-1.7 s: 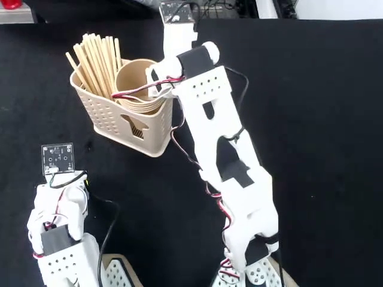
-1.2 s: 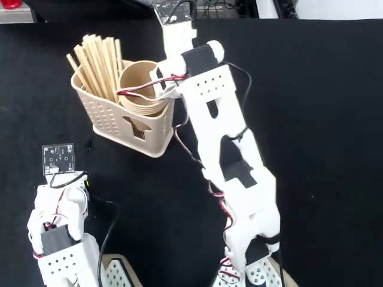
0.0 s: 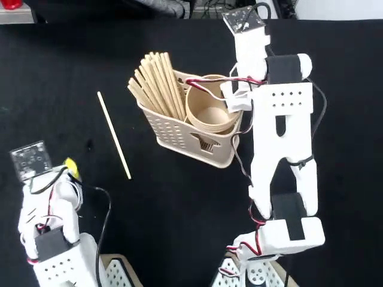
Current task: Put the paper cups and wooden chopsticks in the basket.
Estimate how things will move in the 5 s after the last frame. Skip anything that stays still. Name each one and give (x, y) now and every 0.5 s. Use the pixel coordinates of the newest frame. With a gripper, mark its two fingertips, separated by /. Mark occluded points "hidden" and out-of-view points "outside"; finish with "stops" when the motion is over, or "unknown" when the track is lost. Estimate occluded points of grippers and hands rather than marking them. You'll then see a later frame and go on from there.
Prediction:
beige plastic basket: (192, 119) (197, 120) (201, 122) stops
stack of paper cups: (214, 104) (219, 105) (225, 105) (228, 105) stops
bundle of wooden chopsticks: (161, 89) (167, 87) (172, 85) (176, 84) stops
wooden chopstick: (114, 135) (114, 135) (114, 135) (114, 135) (114, 135) (108, 135) (95, 105) (83, 117) (97, 99) (111, 80) (144, 56)
left gripper: (49, 165)/(69, 158) (64, 147)/(83, 139) (78, 129)/(98, 120) (88, 115)/(107, 107) (93, 106)/(108, 103) (93, 106)/(99, 105) (80, 73)/(86, 71) (65, 78)/(72, 76) (75, 69)/(85, 66) (86, 59)/(98, 56) (126, 33)/(137, 31)
right gripper: (236, 106)/(245, 106) (246, 109)/(261, 108) (257, 113)/(277, 110) (268, 120)/(291, 117) (279, 134)/(299, 132) (285, 141)/(303, 138) (281, 181)/(298, 179) (281, 178)/(294, 178) (281, 177)/(293, 178) stops

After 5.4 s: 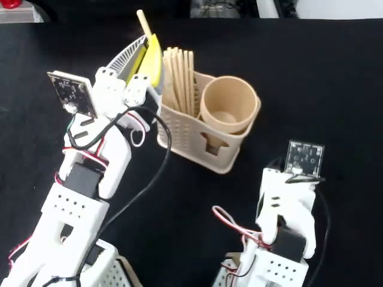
beige plastic basket: (204, 123) (204, 123) (201, 125) (199, 127) (198, 126) (197, 125) (177, 118) (126, 101) (125, 110) (123, 116) (122, 117)
stack of paper cups: (228, 105) (228, 105) (222, 110) (218, 113) (216, 113) (215, 113) (197, 108) (153, 95) (145, 86) (141, 89) (141, 93)
bundle of wooden chopsticks: (176, 84) (176, 84) (177, 84) (177, 85) (175, 86) (174, 86) (158, 82) (119, 72) (105, 77) (95, 86) (93, 91)
wooden chopstick: (157, 54) (169, 87) (170, 87) (170, 88) (169, 88) (168, 89) (152, 85) (116, 74) (100, 79) (90, 88) (87, 93)
left gripper: (146, 35)/(154, 34) (157, 66)/(179, 66) (154, 82)/(176, 78) (152, 93)/(172, 87) (151, 95)/(167, 92) (151, 98)/(162, 97) (130, 95)/(138, 95) (78, 84)/(86, 83) (76, 85)/(88, 82) (63, 86)/(86, 78) (35, 105)/(73, 95)
right gripper: (278, 175)/(288, 176) (277, 175)/(287, 176) (277, 175)/(287, 176) (277, 175)/(287, 176) (277, 175)/(287, 176) (277, 175)/(287, 176) (277, 175)/(287, 176) (277, 175)/(287, 176) (275, 176)/(286, 177) (272, 176)/(282, 177) (270, 176)/(280, 177)

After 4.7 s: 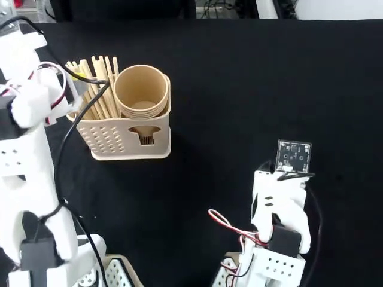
left gripper: (55, 85)/(85, 75) (22, 118)/(65, 108) (37, 144)/(68, 137) (53, 170)/(72, 165) (67, 191)/(76, 189) (70, 191)/(79, 190) stops
right gripper: (271, 176)/(281, 177) (269, 176)/(279, 177) (259, 178)/(269, 178) (248, 180)/(258, 178) (236, 184)/(246, 181) (223, 192)/(232, 188) (219, 194)/(228, 190) stops

